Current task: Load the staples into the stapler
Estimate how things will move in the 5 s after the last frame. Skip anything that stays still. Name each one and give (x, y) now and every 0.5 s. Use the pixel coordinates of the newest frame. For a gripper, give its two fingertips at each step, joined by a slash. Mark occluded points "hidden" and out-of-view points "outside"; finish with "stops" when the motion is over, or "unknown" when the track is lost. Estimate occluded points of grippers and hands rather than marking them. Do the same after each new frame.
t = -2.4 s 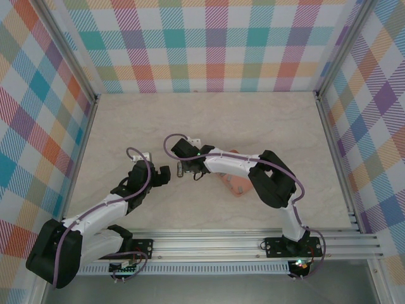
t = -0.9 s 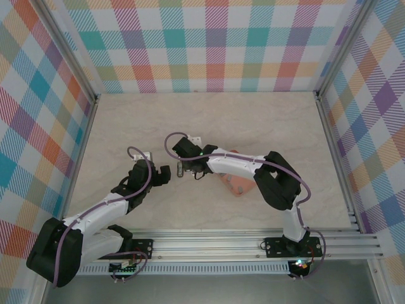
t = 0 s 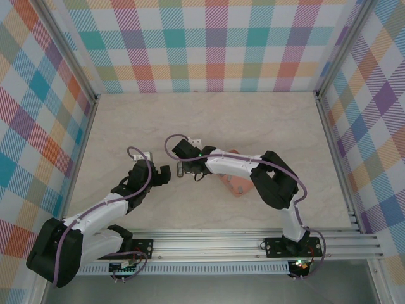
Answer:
robot's left gripper: (142, 171)/(164, 168) (142, 171)/(164, 168) (142, 171)/(164, 168) (142, 171)/(164, 168) (144, 168)/(166, 166) (152, 165)/(172, 165) stops
robot's right gripper: (191, 163)/(195, 163) (191, 164)/(195, 164) (192, 165)/(195, 165) (192, 166)/(197, 166) (195, 159)/(201, 158) (227, 161)/(232, 158) (228, 162)/(233, 158) (228, 165)/(232, 162) stops

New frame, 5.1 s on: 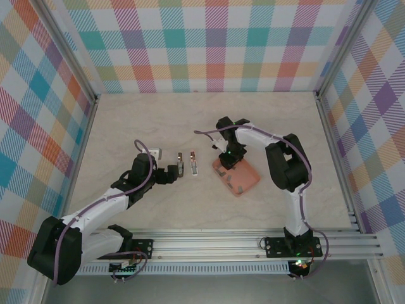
robot's left gripper: (153, 167)/(174, 168) (153, 167)/(174, 168) (152, 167)/(173, 167) (145, 175)/(166, 168) (129, 182)/(147, 169) (123, 187)/(141, 172) stops
robot's right gripper: (228, 167)/(232, 164) (229, 166)/(232, 164) (229, 163)/(232, 161) (209, 160)/(213, 159) (187, 161)/(191, 160) (179, 163)/(182, 163) (178, 167)/(182, 167) (178, 165)/(182, 165) (178, 166)/(182, 166) (179, 165)/(182, 165) (176, 164)/(180, 163)

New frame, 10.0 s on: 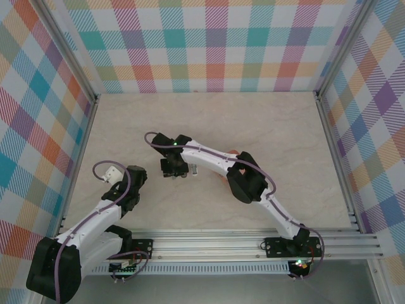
grey staple strip: (173, 176) (173, 176) (173, 176) hidden hidden hidden hidden hidden (192, 150) (196, 151) (196, 155)
robot's left gripper: (120, 189)/(134, 172) (120, 189)/(135, 172) (120, 189)/(135, 172) (120, 188)/(135, 172) (121, 185)/(137, 170) (141, 166)/(158, 159) (162, 148)/(175, 150) (175, 137)/(182, 141) (184, 136)/(189, 142) (187, 143)/(191, 152) (190, 150)/(193, 162)
robot's right gripper: (169, 175)/(175, 174) (169, 176)/(176, 175) (170, 177)/(176, 176) (173, 177)/(177, 176) (176, 177)/(179, 176) (182, 168)/(185, 168) (191, 165)/(194, 163) (192, 153)/(194, 152) (193, 153)/(194, 151) (197, 153)/(197, 150) (197, 158)/(197, 154)

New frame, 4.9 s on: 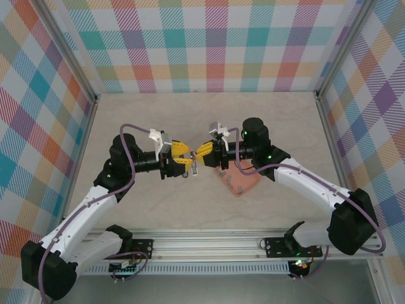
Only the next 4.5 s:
robot's left gripper: (190, 150)/(193, 161) (193, 156)/(194, 166) (195, 155)/(196, 164) (196, 157)/(197, 163) (197, 159)/(197, 163) (198, 160)/(198, 163) (199, 160)/(199, 161) (190, 154)/(191, 154) (181, 162)/(182, 162) (183, 167)/(184, 167)
robot's right gripper: (197, 157)/(197, 153) (198, 163)/(198, 159) (198, 165)/(198, 161) (198, 165)/(198, 161) (199, 165)/(198, 161) (199, 166)/(199, 162) (201, 166)/(201, 157) (211, 165)/(216, 157) (214, 163)/(220, 157) (215, 164)/(221, 159)

